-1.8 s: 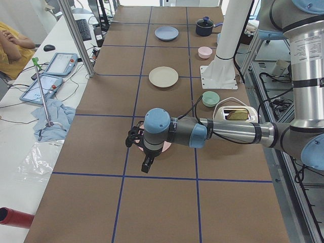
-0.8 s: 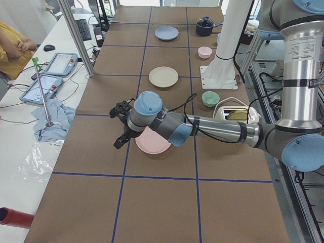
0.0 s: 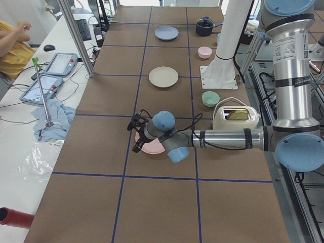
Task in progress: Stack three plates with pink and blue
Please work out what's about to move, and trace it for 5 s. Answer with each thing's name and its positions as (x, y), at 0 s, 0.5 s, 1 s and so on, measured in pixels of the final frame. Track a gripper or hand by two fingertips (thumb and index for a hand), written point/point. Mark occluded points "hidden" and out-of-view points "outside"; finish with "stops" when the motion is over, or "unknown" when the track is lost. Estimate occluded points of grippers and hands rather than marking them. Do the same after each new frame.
pink plate: (153, 139) (153, 138) (153, 137) (153, 129) (152, 114) (151, 98) (153, 87) (157, 82) (162, 78) stops
hand on the left: (27, 27)/(31, 25) (25, 26)/(29, 23) (23, 25)/(27, 22) (21, 23)/(25, 19) (17, 19)/(21, 14) (14, 15)/(17, 9) (12, 13)/(15, 7) (13, 13)/(18, 8) (13, 14)/(20, 8) (12, 13)/(18, 7) (11, 11)/(15, 5)
hand on the right: (24, 34)/(19, 37) (26, 30)/(22, 30) (27, 26)/(24, 23) (26, 23)/(24, 17) (23, 20)/(21, 13) (19, 17)/(18, 10) (17, 15)/(17, 8) (19, 15)/(20, 8) (21, 15)/(23, 8) (20, 14)/(21, 7) (18, 12)/(17, 6)
robot's left gripper: (135, 149)/(143, 136) (142, 154)/(146, 142) (146, 157)/(149, 146) (147, 150)/(147, 149) (149, 139)/(149, 138) (147, 115)/(147, 114) (152, 90)/(152, 89) (159, 82)/(159, 81) (160, 84)/(161, 82) (157, 86)/(159, 78) (149, 97)/(156, 87)
robot's right gripper: (160, 2)/outside (160, 2)/outside (161, 2)/outside (160, 2)/outside (160, 2)/outside (161, 2)/outside (161, 3)/outside (161, 3)/outside (161, 3)/outside (161, 4)/outside (162, 16)/(162, 12)

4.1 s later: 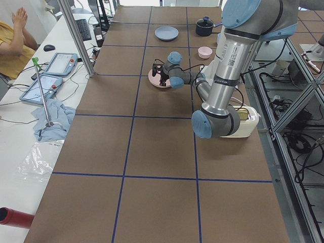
blue plate: (167, 33) (167, 33) (167, 33) (167, 33) (167, 33) (167, 33) (167, 33) (166, 34) (161, 36) (156, 38) (159, 53)
hand on the left: (13, 14)/(21, 9) (12, 12)/(18, 7) (10, 11)/(14, 5) (11, 11)/(14, 5) (14, 12)/(18, 7) (16, 14)/(20, 10) (16, 15)/(21, 12) (16, 16)/(20, 12) (15, 15)/(19, 12) stops
hand on the right: (21, 15)/(23, 8) (19, 13)/(20, 7) (17, 12)/(17, 5) (17, 12)/(17, 6) (18, 13)/(20, 8) (20, 14)/(20, 10) (21, 15)/(19, 11) stops
robot's left gripper: (161, 84)/(161, 82) (155, 86)/(159, 78) (147, 99)/(155, 90) (141, 111)/(152, 102) stops
robot's right gripper: (161, 3)/outside (161, 5)/(159, 1) (163, 18)/(163, 14) (166, 25)/(166, 20) (167, 28)/(166, 24) (167, 30)/(167, 26) (167, 29)/(167, 28) (165, 29)/(165, 28) (163, 28)/(163, 28) (157, 34)/(157, 34) (159, 48)/(159, 48)

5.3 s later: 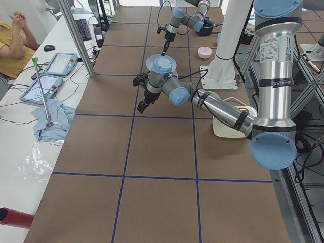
blue plate: (161, 64) (162, 68) (163, 73) stops
robot's left gripper: (141, 112)/(152, 103) (141, 112)/(152, 104) (141, 113)/(151, 104) (140, 121)/(149, 112) (138, 139)/(147, 127) (137, 168)/(148, 154) (142, 178)/(151, 162) (145, 176)/(153, 159) (146, 177)/(153, 159) (146, 178)/(153, 160) (148, 179)/(154, 161)
robot's right gripper: (164, 57)/(164, 57) (164, 63)/(164, 63) (163, 64)/(164, 61) (154, 49)/(155, 43) (150, 27)/(148, 21) (159, 12)/(157, 8) (168, 7)/(167, 2) stops

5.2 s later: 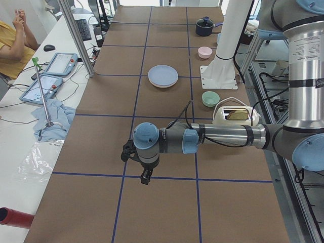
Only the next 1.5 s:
hand on the left: (15, 16)/(16, 11) (14, 18)/(17, 14) (14, 19)/(18, 18) (6, 11)/(8, 7)
hand on the right: (21, 15)/(19, 10) (22, 18)/(20, 14) (22, 21)/(21, 19) (21, 24)/(19, 22)

